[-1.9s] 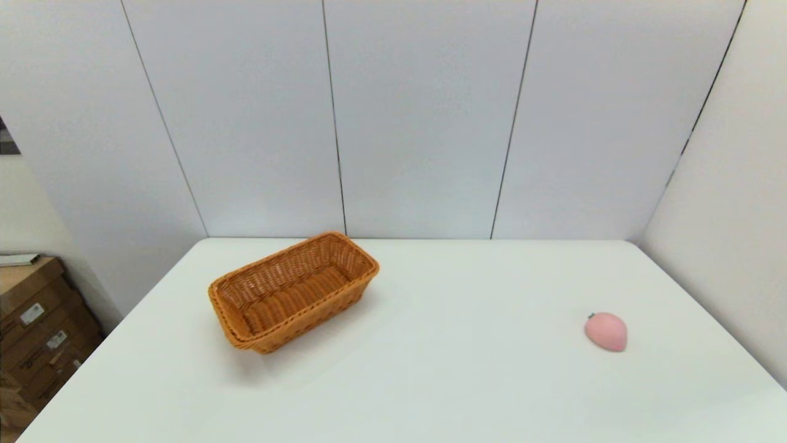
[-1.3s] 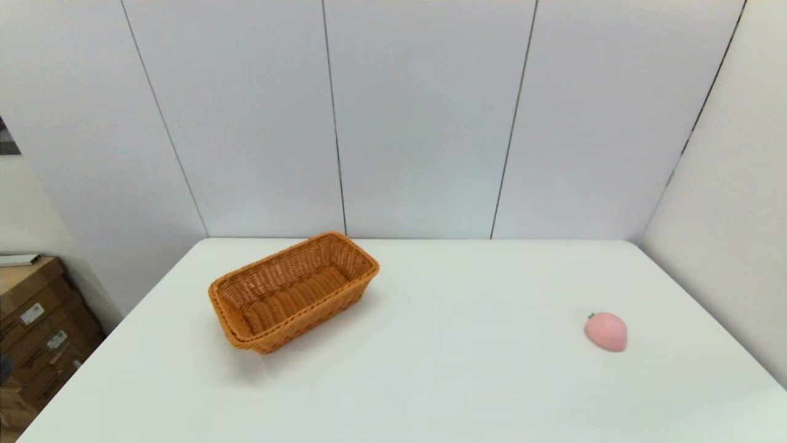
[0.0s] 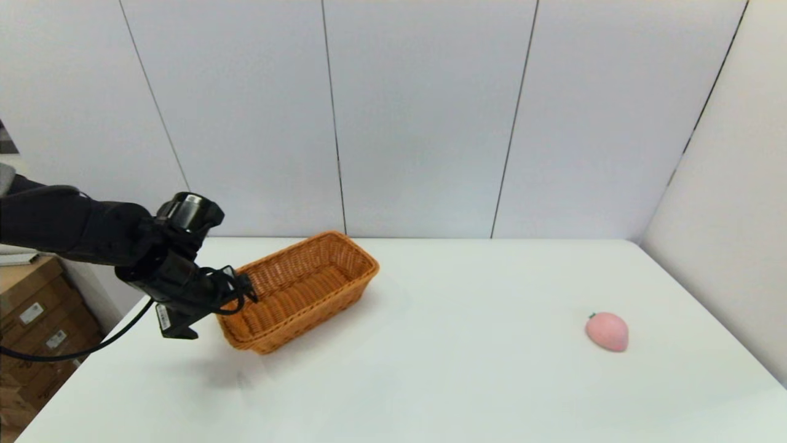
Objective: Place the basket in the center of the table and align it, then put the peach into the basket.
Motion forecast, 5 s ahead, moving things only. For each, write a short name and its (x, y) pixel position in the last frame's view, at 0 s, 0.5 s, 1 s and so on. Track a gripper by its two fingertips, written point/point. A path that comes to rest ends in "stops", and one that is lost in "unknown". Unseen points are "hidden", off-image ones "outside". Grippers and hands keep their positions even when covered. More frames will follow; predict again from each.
brown wicker basket: (294, 293) (294, 293) (291, 295) (303, 285) (336, 282) (385, 325) (404, 354) (406, 360) stops
left gripper: (257, 302)/(197, 336) (251, 321)/(209, 347) (241, 335)/(227, 343) (256, 325)/(246, 330) (279, 320)/(269, 325) (316, 351)/(306, 355) (332, 371)/(320, 374) (339, 353)/(306, 363) (297, 310)/(247, 324) (188, 302)/(133, 317) outside

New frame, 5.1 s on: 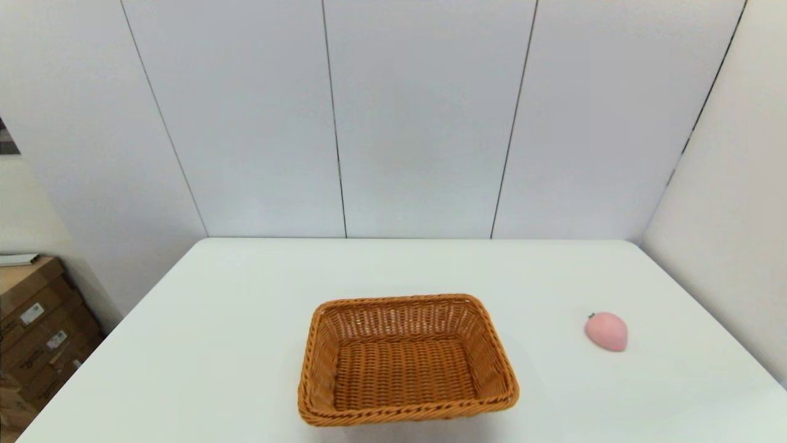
pink peach: (606, 331) (606, 331) (606, 331) (606, 331) (606, 331) (606, 331) (606, 331) (606, 331) (607, 331) (610, 329) (612, 310)
right gripper: outside outside outside outside outside (631, 317)/(679, 336) (614, 318)/(662, 336) (592, 320)/(640, 337) (587, 326)/(625, 338) (592, 324)/(623, 335) (600, 305)/(628, 315)

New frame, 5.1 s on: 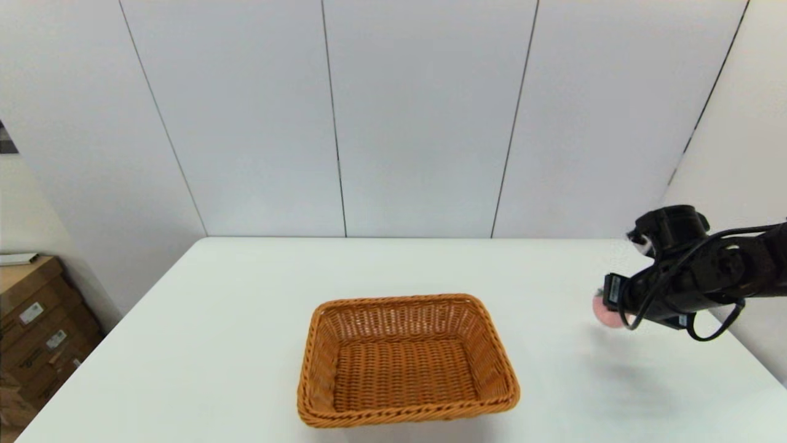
pink peach: (612, 308) (591, 299) (530, 301) (473, 311) (441, 336) (425, 360) (427, 371) (434, 377) stops
right gripper: (601, 303)/(628, 313) (583, 300)/(614, 307) (521, 304)/(554, 310) (463, 313)/(494, 320) (427, 333)/(458, 343) (420, 332)/(466, 343) (484, 301)/(537, 317) (580, 260)/(632, 284) (646, 268)/(697, 294) (692, 283)/(743, 311) outside

